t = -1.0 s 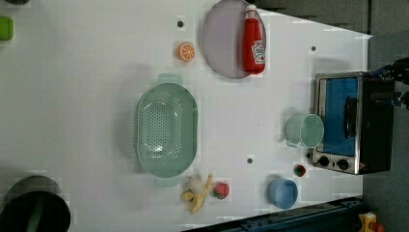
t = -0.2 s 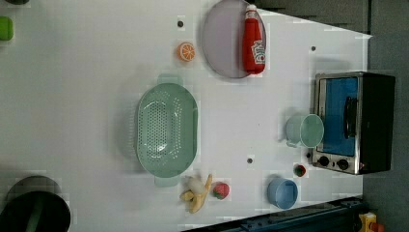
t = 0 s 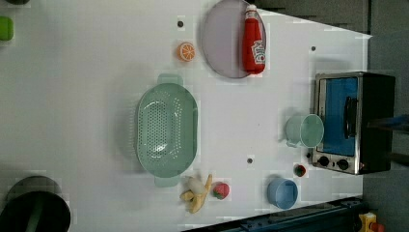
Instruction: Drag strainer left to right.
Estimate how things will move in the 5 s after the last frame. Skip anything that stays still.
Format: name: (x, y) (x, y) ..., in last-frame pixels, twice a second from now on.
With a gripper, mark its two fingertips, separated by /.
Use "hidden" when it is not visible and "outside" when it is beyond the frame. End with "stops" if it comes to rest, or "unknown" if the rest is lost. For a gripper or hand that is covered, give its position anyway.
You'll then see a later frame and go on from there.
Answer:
green oval strainer: (166, 130) (166, 130) (166, 130) (166, 130) (169, 130) (174, 130) (190, 120) (213, 119) (237, 121) (258, 123) (274, 124)
black robot gripper: (368, 124)/(385, 156) (250, 134)/(270, 166) (180, 130)/(194, 162) (169, 124)/(176, 156) (173, 112)/(176, 142) (176, 112)/(180, 141) (195, 102)/(196, 131) (215, 103)/(215, 131) (236, 107)/(237, 134) (259, 109)/(259, 134) (275, 109)/(275, 135)

